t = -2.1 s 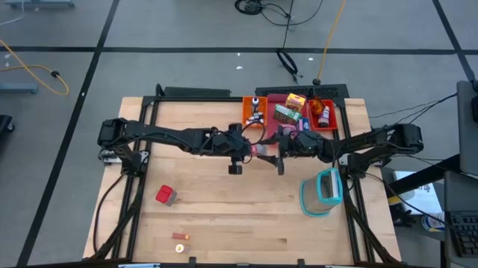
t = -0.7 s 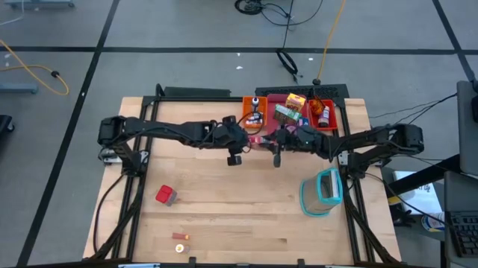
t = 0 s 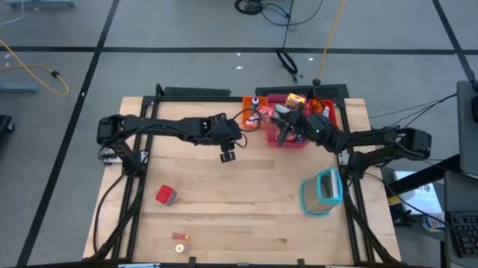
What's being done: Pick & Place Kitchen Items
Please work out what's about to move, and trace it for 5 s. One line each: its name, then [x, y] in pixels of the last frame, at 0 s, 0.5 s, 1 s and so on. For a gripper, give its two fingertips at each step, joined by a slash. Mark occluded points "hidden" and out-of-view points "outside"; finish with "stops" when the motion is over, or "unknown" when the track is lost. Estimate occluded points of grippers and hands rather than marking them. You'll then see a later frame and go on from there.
pink and red box: [267, 114] [273, 109] [277, 105] [278, 108] [279, 111] [279, 114] [279, 116] [283, 119] [287, 121] stops
robot's left gripper: [234, 134]/[235, 141] [237, 135]/[238, 142] [238, 135]/[239, 142] [238, 135]/[239, 142] [237, 135]/[239, 142] [238, 135]/[239, 142] [238, 135]/[239, 142] [238, 135]/[239, 142] [229, 138]/[231, 145] [208, 158]/[210, 165] [179, 177]/[184, 183]
robot's right gripper: [269, 116]/[271, 113] [278, 105]/[280, 103] [277, 105]/[278, 103] [273, 109]/[275, 107] [280, 111]/[282, 109] [280, 111]/[282, 109] [279, 113]/[283, 108] [279, 112]/[285, 105] [278, 116]/[283, 109] [273, 134]/[276, 125] [272, 138]/[275, 128]

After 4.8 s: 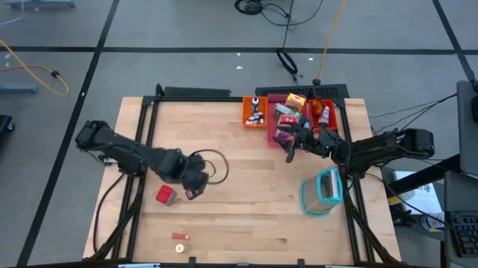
clear container with red lid: [166, 196] hidden [166, 196] [166, 196] [167, 196] [168, 195] [170, 195] [190, 181] [214, 164] [236, 150] [249, 150]
robot's left gripper: [189, 171]/[193, 177] [173, 186]/[179, 191] [159, 193]/[167, 198] [158, 198]/[171, 204] [153, 193]/[167, 199] [158, 192]/[166, 197] [159, 191]/[166, 198] [174, 175]/[180, 183] [212, 148]/[215, 158] [234, 143]/[234, 154] [252, 142]/[251, 153]
robot's right gripper: [272, 137]/[275, 128] [272, 138]/[275, 128] [272, 138]/[275, 128] [272, 138]/[275, 128] [272, 138]/[275, 128] [272, 138]/[275, 129] [272, 138]/[275, 129] [271, 142]/[274, 132] [269, 144]/[270, 135] [263, 149]/[263, 138] [262, 154]/[261, 144]

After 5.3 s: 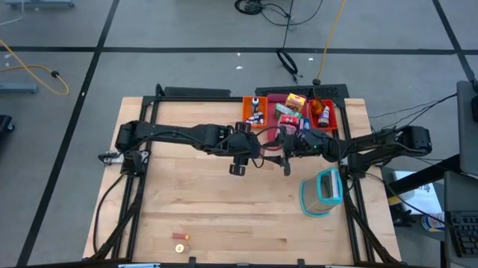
clear container with red lid: [257, 150] [261, 149] [261, 149] [261, 144] [285, 132] [297, 115] [310, 109] [317, 109] [321, 111] stops
robot's left gripper: [253, 141]/[251, 152] [256, 139]/[255, 150] [255, 139]/[255, 152] [243, 135]/[243, 150] [237, 138]/[238, 152] [227, 144]/[229, 157] [219, 148]/[222, 161] [219, 152]/[223, 165] stops
robot's right gripper: [262, 158]/[261, 148] [261, 158]/[261, 146] [261, 156]/[261, 147] [265, 150]/[265, 141] [280, 139]/[282, 131] [297, 123]/[303, 117] [307, 117]/[315, 113] [313, 115]/[320, 112] [317, 117]/[324, 115] [320, 116]/[327, 115] [318, 120]/[325, 119]

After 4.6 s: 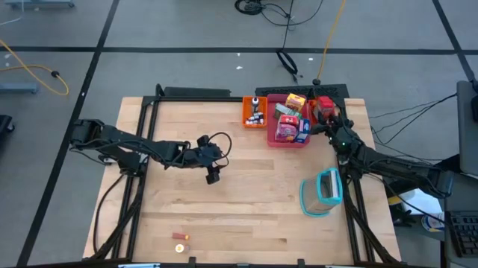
clear container with red lid: [324, 107] [321, 111] [320, 112] [317, 112] stops
robot's left gripper: [223, 152]/[226, 165] [223, 152]/[226, 165] [223, 152]/[226, 165] [223, 152]/[226, 165] [223, 153]/[226, 166] [221, 175]/[220, 189] [210, 211]/[206, 226] [195, 237]/[188, 253] [190, 243]/[184, 260] [189, 244]/[186, 260] [190, 246]/[188, 255]
robot's right gripper: [319, 116]/[326, 115] [317, 119]/[324, 118] [316, 120]/[324, 119] [315, 116]/[324, 115] [309, 112]/[317, 109] [302, 112]/[309, 108] [299, 117]/[305, 111] [297, 121]/[302, 115] stops

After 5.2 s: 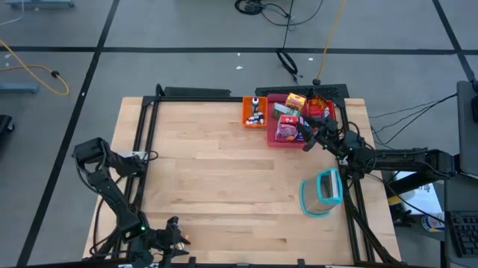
small yellowish bottle with white cap: [181, 247] [190, 232] [208, 190] [220, 160] [226, 135] [235, 115] [246, 103] [247, 103] [249, 102] [250, 104] [250, 109]
robot's left gripper: [190, 247]/[189, 254] [199, 233]/[198, 240] [216, 189]/[215, 196] [228, 158]/[228, 165] [233, 129]/[234, 135] [243, 108]/[244, 113] [252, 99]/[254, 104] [251, 97]/[253, 101] stops

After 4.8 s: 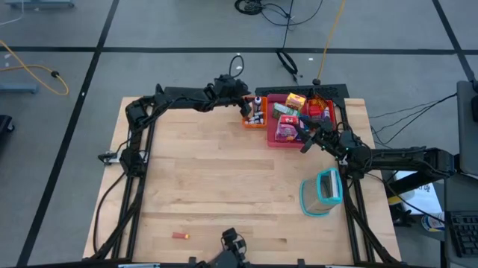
small red tube with yellow cap: [181, 236] [181, 236] [181, 236] [181, 236] [181, 236] [181, 236] [181, 236] [182, 234] [187, 227] [190, 226] hidden
robot's left gripper: [250, 94]/[254, 99] [251, 99]/[254, 105] [243, 137]/[243, 145] [225, 170]/[224, 178] [205, 199]/[204, 207] [192, 215]/[191, 224] [184, 229]/[184, 238] [179, 238]/[180, 246] [180, 237]/[181, 245] [188, 226]/[188, 231] [192, 222]/[191, 229]

